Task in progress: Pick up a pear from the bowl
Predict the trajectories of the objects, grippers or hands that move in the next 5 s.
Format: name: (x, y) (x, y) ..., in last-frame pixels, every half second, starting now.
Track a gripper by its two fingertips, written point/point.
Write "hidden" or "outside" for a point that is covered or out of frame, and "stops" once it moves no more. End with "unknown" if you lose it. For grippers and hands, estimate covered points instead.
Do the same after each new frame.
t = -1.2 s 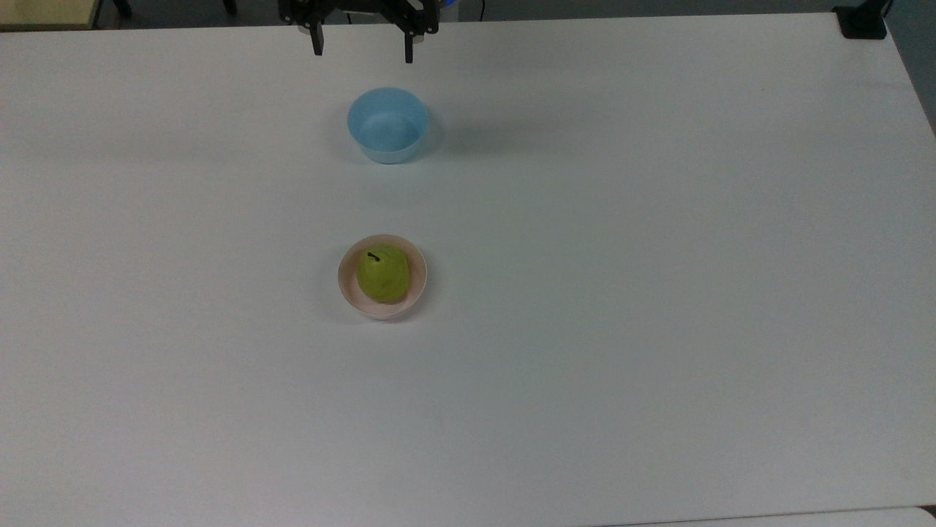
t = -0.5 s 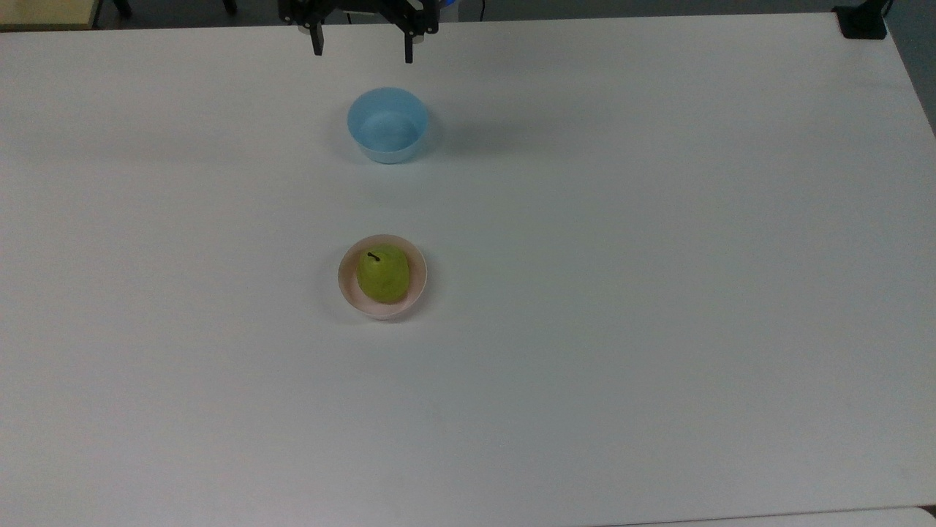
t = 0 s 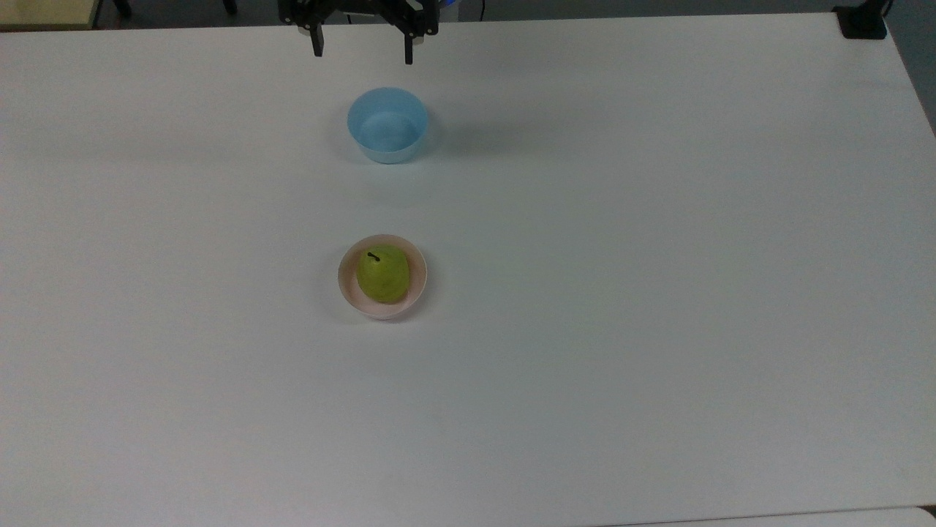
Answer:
green pear: (383, 274) (383, 274) (383, 274) (383, 274) (383, 274) (383, 274) (382, 274) (383, 271) (377, 251) (338, 221) (269, 224)
black robot gripper: (319, 56)/(409, 63) (317, 81)/(406, 89) (301, 150)/(389, 157) (314, 216)/(394, 219) (334, 254)/(408, 254) (344, 268)/(409, 267) (350, 274)/(405, 273) (356, 271)/(407, 270) (350, 250)/(405, 250) (308, 220)/(367, 222) (237, 222)/(298, 226)

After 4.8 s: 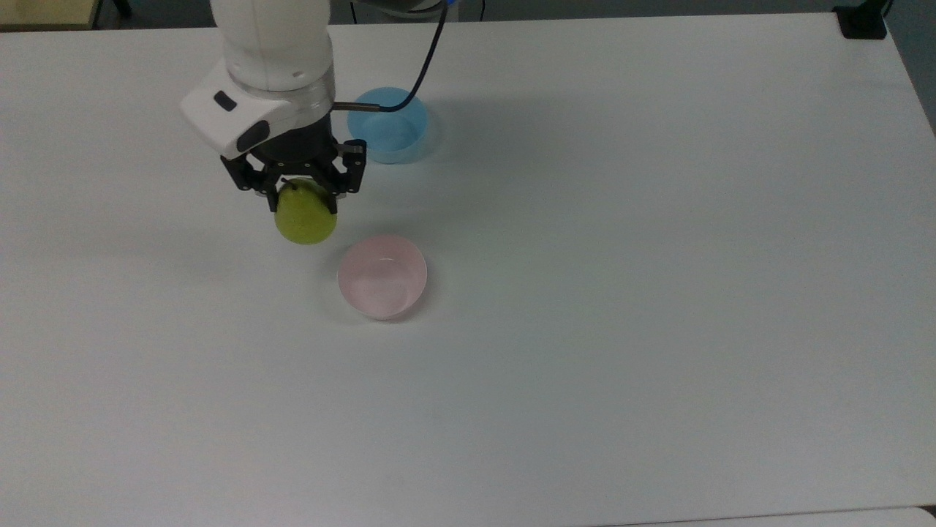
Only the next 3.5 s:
green pear: (304, 212) (215, 241) (208, 284) (208, 301) stops
black robot gripper: (273, 211)/(333, 214) (182, 240)/(243, 244) (178, 282)/(234, 287) (177, 298)/(233, 303) (166, 272)/(247, 277) (259, 187)/(347, 192) (308, 105)/(398, 116) (304, 60)/(393, 73)

